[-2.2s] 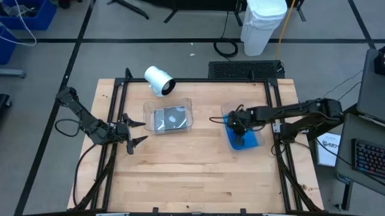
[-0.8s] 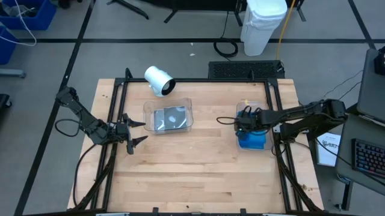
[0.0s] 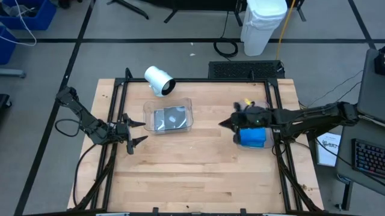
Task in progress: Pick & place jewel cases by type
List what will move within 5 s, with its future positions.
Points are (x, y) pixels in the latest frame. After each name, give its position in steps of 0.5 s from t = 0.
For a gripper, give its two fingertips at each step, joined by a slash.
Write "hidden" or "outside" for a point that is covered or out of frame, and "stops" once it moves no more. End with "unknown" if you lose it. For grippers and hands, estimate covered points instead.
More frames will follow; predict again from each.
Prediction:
robot's left gripper: (146, 124)/(149, 136) (146, 124)/(149, 136) (146, 124)/(149, 136) (146, 124)/(149, 136) (146, 124)/(149, 136) (144, 120)/(146, 133) (145, 121)/(146, 133) (148, 116)/(150, 128) (161, 109)/(162, 111) (177, 111)/(177, 111) (176, 119)/(176, 119)
robot's right gripper: (220, 122)/(220, 122) (201, 110)/(201, 110) (230, 111)/(230, 111) (244, 114)/(244, 114) (244, 116)/(244, 116) (241, 119)/(241, 119) stops

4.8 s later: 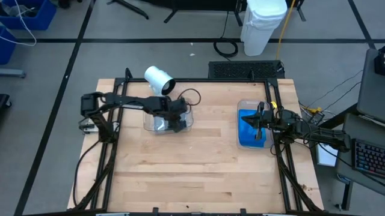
clear plastic container with gray jewel cases: (168, 116) (168, 116) (168, 116) (168, 116) (167, 116) (162, 115) (154, 115) (153, 115) (153, 115) stops
robot's left gripper: (179, 117)/(179, 117) (170, 120)/(170, 120) (163, 122)/(163, 122) (155, 123)/(155, 123) (149, 126)/(149, 126) (141, 124)/(141, 124) (136, 125)/(136, 125) (144, 122)/(144, 122) (167, 116)/(167, 116) (172, 124)/(172, 124) (172, 123)/(172, 123)

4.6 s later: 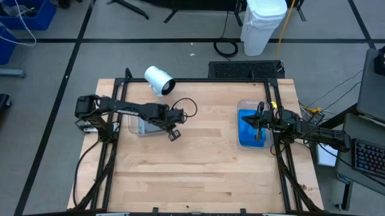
robot's left gripper: (172, 125)/(172, 125) (172, 121)/(172, 121) (174, 112)/(174, 112) (169, 111)/(169, 112) (154, 112)/(154, 112) (145, 111)/(145, 111) (147, 113)/(147, 113) (150, 116)/(150, 117) (150, 118)/(150, 119) (153, 125)/(153, 125) (154, 124)/(154, 126)

